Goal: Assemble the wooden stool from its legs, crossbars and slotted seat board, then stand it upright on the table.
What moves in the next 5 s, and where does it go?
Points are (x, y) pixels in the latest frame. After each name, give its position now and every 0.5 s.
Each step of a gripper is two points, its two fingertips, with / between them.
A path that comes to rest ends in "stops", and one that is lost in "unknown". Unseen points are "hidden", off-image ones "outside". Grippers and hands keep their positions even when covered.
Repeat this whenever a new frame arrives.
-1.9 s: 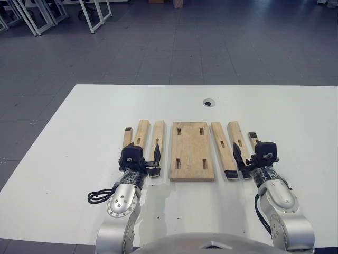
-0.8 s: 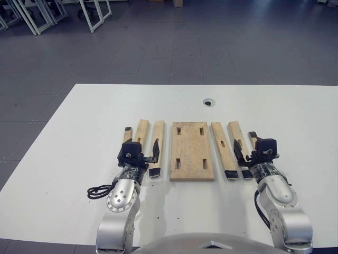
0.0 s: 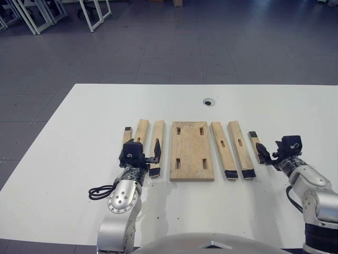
short wooden crossbar with black ends: (258, 147) (258, 147) (258, 147) (232, 132) (205, 118) (184, 107) (181, 110) (175, 109) (146, 118) (129, 124) (130, 126)
left gripper: (133, 139)/(158, 138) (134, 139)/(158, 139) (133, 138)/(158, 139) (151, 124)/(169, 123) (168, 109)/(181, 108) (183, 98)/(190, 97) (185, 101)/(191, 100) (178, 102)/(183, 100) (144, 109)/(150, 109) (126, 114)/(131, 114) (128, 117)/(133, 117)
right gripper: (257, 143)/(278, 141) (250, 156)/(269, 154) (253, 155)/(265, 153) (230, 143)/(241, 139) (207, 130)/(217, 125) (188, 121)/(197, 115) (185, 124)/(194, 119) (187, 126)/(198, 119) (205, 129)/(219, 124) (215, 131)/(231, 126) (215, 131)/(231, 126)

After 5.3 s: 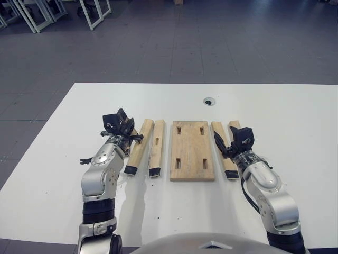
short wooden crossbar with black ends: (129, 127) (133, 126) (135, 125) (136, 128) (135, 134) (126, 134) (134, 133) stops
left gripper: (127, 119)/(133, 119) (131, 118)/(136, 118) (133, 117)/(139, 117) (135, 120)/(140, 120) (134, 126)/(139, 126) (123, 127)/(129, 126) (130, 122)/(137, 122) (116, 96)/(130, 95) (102, 70)/(123, 68) (114, 98)/(133, 95) (96, 42)/(124, 38)

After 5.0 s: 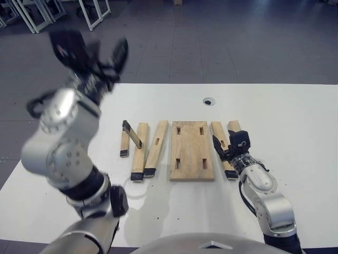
short wooden crossbar with black ends: (133, 134) (133, 134) (133, 134) (135, 134) (146, 79) (157, 20) (184, 40) (194, 49) (201, 63) (212, 60) (207, 75)
short wooden crossbar with black ends: (126, 142) (126, 142) (126, 142) (126, 142) hidden hidden (114, 142) stops
slotted wooden leg: (140, 151) (140, 151) (140, 151) (142, 151) (168, 97) (194, 40) (223, 56) (231, 65) (235, 78) (243, 75) (236, 85)
slotted wooden leg: (156, 149) (158, 144) (159, 139) stops
slotted wooden seat board: (191, 151) (191, 151) (191, 151) (191, 151) (191, 151) (191, 151) (191, 151) (191, 151) (191, 151) (191, 151) (187, 159)
left gripper: (96, 42)/(124, 38) (110, 97)/(133, 95) (124, 151)/(143, 151) (133, 164)/(145, 164) (154, 124)/(164, 123) (176, 81)/(184, 79) (194, 100)/(202, 100) (179, 98)/(189, 97) (153, 93)/(165, 92) (175, 143)/(187, 160) (170, 153)/(176, 174)
right gripper: (213, 135)/(228, 130) (213, 136)/(229, 131) (214, 138)/(229, 133) (217, 135)/(232, 130) (212, 103)/(223, 93) (207, 70)/(213, 54) (200, 68)/(208, 53) (208, 77)/(213, 71) (215, 87)/(218, 84) (224, 84)/(226, 80) (220, 94)/(219, 93)

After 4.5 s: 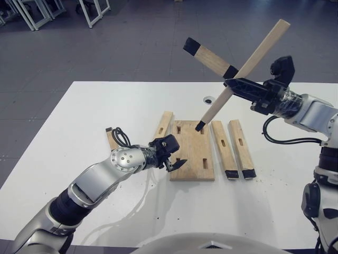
short wooden crossbar with black ends: (212, 60) (207, 75) (202, 93) (194, 114) (190, 119) (190, 117) (191, 116) (192, 115) (196, 115) (199, 116) (202, 116)
slotted wooden leg: (243, 75) (236, 85) (227, 100) (217, 120) (214, 125) (214, 123) (214, 120) (216, 118) (220, 118) (224, 120) (226, 120)
slotted wooden seat board: (191, 151) (187, 159) (181, 164) (176, 166) (176, 165) (178, 164) (180, 163) (183, 162) (185, 163) (186, 164) (188, 165)
left gripper: (175, 143)/(187, 160) (170, 153)/(176, 174) (163, 156)/(164, 179) (155, 150)/(155, 173) (156, 150)/(156, 173) (158, 150)/(159, 173) (161, 149)/(162, 173) (163, 149)/(166, 172) (165, 149)/(168, 171) (166, 150)/(170, 171) (166, 150)/(171, 170)
right gripper: (224, 84)/(226, 80) (220, 94)/(219, 93) (215, 106)/(212, 110) (210, 121)/(204, 130) (208, 127)/(200, 137) (208, 125)/(201, 135) (209, 123)/(202, 133) (209, 129)/(203, 139) (231, 122)/(221, 132) (259, 89)/(244, 96) (247, 71)/(236, 72)

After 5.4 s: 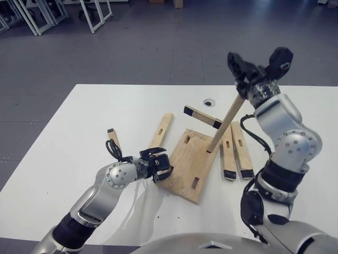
short wooden crossbar with black ends: (203, 117) (191, 118) (189, 118) (189, 118) (189, 118) (189, 118) (189, 118) (189, 118) (189, 118) (189, 122) (189, 136)
slotted wooden leg: (228, 120) (216, 119) (214, 119) (215, 118) (215, 117) (215, 118) (215, 118) (215, 118) (215, 118) (214, 119) (209, 121)
slotted wooden leg: (241, 149) (241, 149) (242, 149) (253, 107) (227, 70) (180, 111) (173, 122) (167, 121) (133, 98) (139, 101) (140, 125)
slotted wooden seat board: (189, 166) (185, 167) (184, 168) (184, 168) (184, 168) (184, 168) (184, 168) (184, 168) (184, 168) (190, 170) (211, 180)
left gripper: (166, 150)/(172, 170) (153, 158)/(171, 173) (150, 142)/(171, 151) (156, 124)/(172, 129) (182, 117)/(188, 121) (191, 115)/(196, 119) (185, 114)/(192, 116) (175, 110)/(183, 111) (144, 89)/(152, 88) (152, 95)/(160, 95) (157, 119)/(162, 125)
right gripper: (238, 56)/(229, 53) (242, 144)/(256, 142) (240, 165)/(256, 163) (249, 123)/(261, 123) (235, 103)/(244, 99) (200, 147)/(208, 135) (203, 152)/(209, 139) (215, 149)/(220, 135) (198, 174)/(214, 162) (204, 186)/(217, 172) (232, 177)/(238, 169)

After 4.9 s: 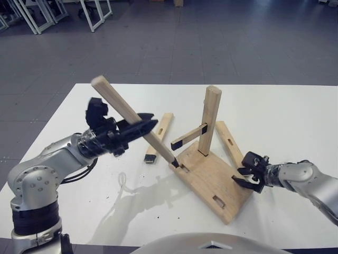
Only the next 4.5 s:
short wooden crossbar with black ends: (189, 137) (187, 133) (189, 132) (188, 130) (186, 125) (187, 125) (189, 124) (194, 124) (196, 122) (188, 117)
slotted wooden leg: (209, 121) (207, 119) (209, 118) (209, 116) (207, 114) (209, 113) (210, 112) (216, 111) (217, 110) (209, 106)
slotted wooden leg: (135, 121) (160, 141) (163, 142) (163, 138) (163, 133) (166, 132) (169, 130) (172, 130) (172, 126) (165, 121)
slotted wooden seat board: (212, 180) (210, 177) (210, 176) (208, 175) (206, 170) (207, 169) (208, 167) (208, 167) (209, 165) (200, 161)
left gripper: (154, 115)/(158, 121) (170, 133)/(180, 139) (173, 135)/(182, 143) (174, 132)/(182, 139) (173, 127)/(181, 134) (175, 126)/(184, 134) (176, 124)/(186, 133) (181, 124)/(189, 133) (182, 122)/(189, 130) (176, 117)/(181, 126)
right gripper: (232, 177)/(238, 169) (230, 174)/(238, 169) (230, 174)/(238, 169) (228, 173)/(237, 168) (226, 169)/(237, 166) (205, 133)/(214, 130) (184, 98)/(191, 94) (179, 117)/(185, 113) (271, 117)/(274, 110) (213, 110)/(219, 106)

